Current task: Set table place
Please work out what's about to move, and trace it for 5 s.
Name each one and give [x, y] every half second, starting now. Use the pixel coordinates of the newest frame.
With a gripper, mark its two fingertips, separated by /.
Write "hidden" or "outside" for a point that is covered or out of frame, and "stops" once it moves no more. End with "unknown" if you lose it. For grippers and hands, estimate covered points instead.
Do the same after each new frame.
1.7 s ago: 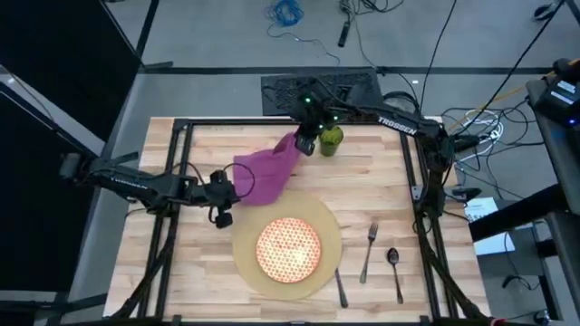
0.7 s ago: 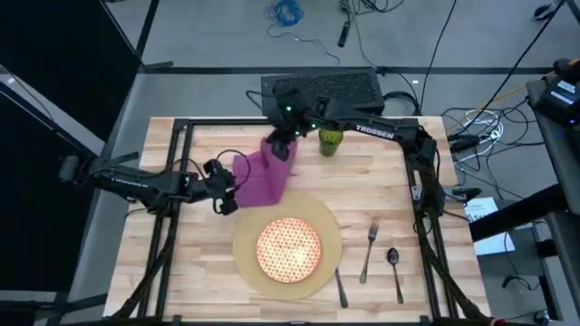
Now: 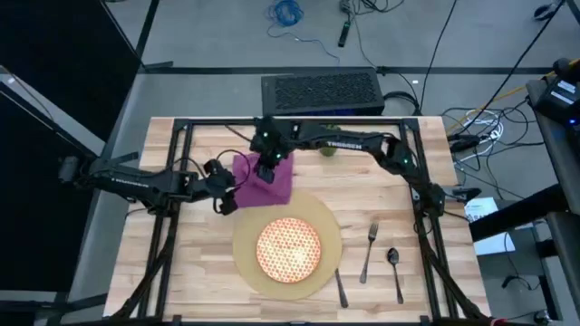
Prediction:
left gripper: [240, 192]/[240, 189] [240, 192]/[240, 189] [240, 192]/[240, 190] [239, 193]/[239, 190] [239, 193]/[239, 190] [238, 193]/[237, 187] [232, 186]/[230, 178] [224, 176]/[219, 167] stops
right gripper: [255, 169]/[255, 167] [251, 149]/[251, 146] [248, 158]/[248, 155] [247, 182]/[247, 179] [258, 179]/[255, 171] [265, 182]/[262, 172] [265, 188]/[263, 177] [265, 189]/[263, 178] [268, 191]/[267, 180] stops

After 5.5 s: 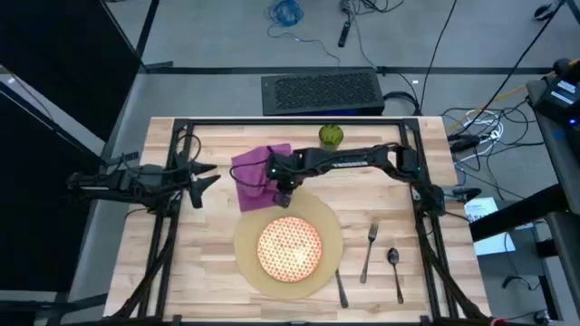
purple cloth napkin: [263, 177] [266, 180] [266, 181] [266, 181] [266, 181] [266, 181] [266, 181] [263, 183] [257, 187] stops
left gripper: [221, 176]/[217, 166] [221, 176]/[217, 166] [228, 181]/[224, 171] [237, 192]/[235, 181] [241, 197]/[239, 186] [245, 203]/[244, 190] [245, 201]/[244, 192] [241, 205]/[241, 202] [238, 219]/[238, 216] [241, 226]/[242, 219] [240, 228]/[241, 212]
right gripper: [275, 188]/[275, 177] [280, 196]/[281, 185] [283, 187]/[284, 175] [293, 164]/[293, 151] [303, 154]/[302, 144] [312, 145]/[311, 136] [315, 143]/[314, 135] [320, 141]/[318, 133] [315, 148]/[314, 138] [303, 158]/[305, 147] [297, 159]/[299, 148]

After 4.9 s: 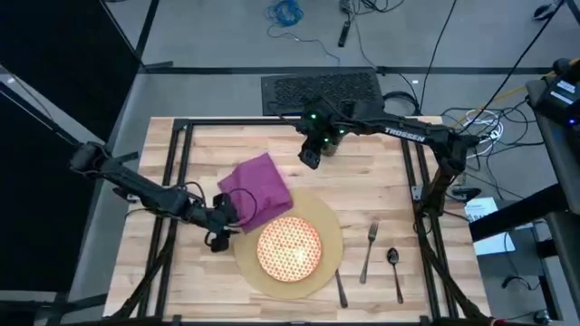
left gripper: [241, 232]/[243, 216] [234, 211]/[232, 196] [231, 184]/[227, 170] [227, 175]/[222, 162] stops
right gripper: [300, 156]/[302, 145] [287, 170]/[287, 158] [273, 185]/[271, 173] [273, 194]/[271, 182] [276, 195]/[275, 183] [277, 186]/[276, 174] [282, 191]/[282, 179] [285, 194]/[285, 182] [285, 193]/[285, 181] stops

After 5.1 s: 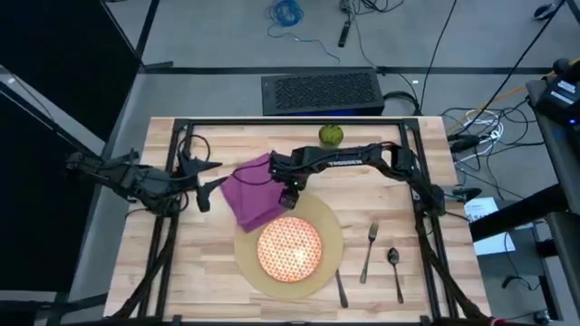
left gripper: [228, 177]/[223, 164] [228, 177]/[223, 164] [228, 177]/[223, 164] [228, 177]/[223, 164] [229, 179]/[224, 166] [230, 183]/[226, 169] [241, 211]/[237, 198] [244, 225]/[241, 212] [248, 236]/[246, 223] stops
right gripper: [281, 191]/[281, 179] [280, 193]/[280, 181] [280, 195]/[280, 184] [284, 194]/[284, 183] [285, 192]/[285, 181] [286, 190]/[285, 179] [289, 180]/[288, 169] [301, 177]/[304, 162] [298, 183]/[304, 163] [295, 193]/[306, 147] [294, 203]/[304, 150]

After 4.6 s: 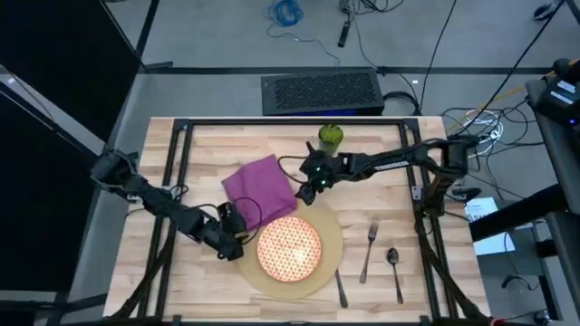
left gripper: [249, 236]/[249, 225] [249, 236]/[249, 225] [249, 236]/[249, 225] [249, 235]/[249, 225] [246, 232]/[246, 227] [245, 230]/[245, 227] [243, 227]/[243, 225] [240, 222]/[240, 219] [243, 221]/[243, 217] [248, 228]/[245, 220] [246, 218]/[244, 209]
right gripper: [295, 196]/[307, 142] [294, 205]/[303, 152] [294, 205]/[303, 153] [292, 206]/[300, 156] [292, 206]/[300, 156] [291, 205]/[299, 155] [288, 201]/[293, 151] [285, 190]/[289, 139] [285, 179]/[292, 127] [285, 179]/[292, 127] [291, 177]/[295, 128]

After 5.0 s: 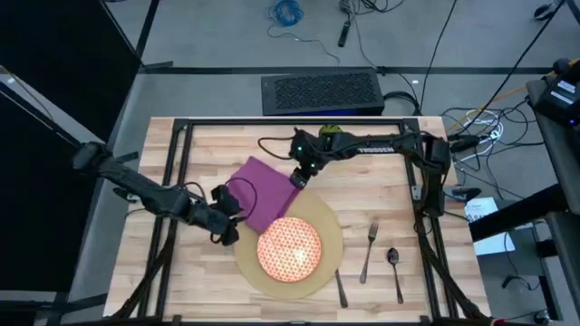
left gripper: [246, 218]/[244, 209] [246, 223]/[245, 215] [242, 221]/[242, 214] [237, 213]/[237, 208] [235, 205]/[232, 197] [250, 217]/[247, 208] [260, 231]/[258, 221] [264, 225]/[262, 216] [268, 223]/[267, 216] stops
right gripper: [291, 177]/[295, 128] [293, 187]/[297, 137] [297, 193]/[299, 141] [298, 195]/[301, 141] [299, 194]/[301, 139] [295, 192]/[300, 138] [296, 187]/[300, 136] [304, 177]/[307, 126] [305, 173]/[309, 124] [305, 170]/[311, 121] [305, 168]/[312, 120]

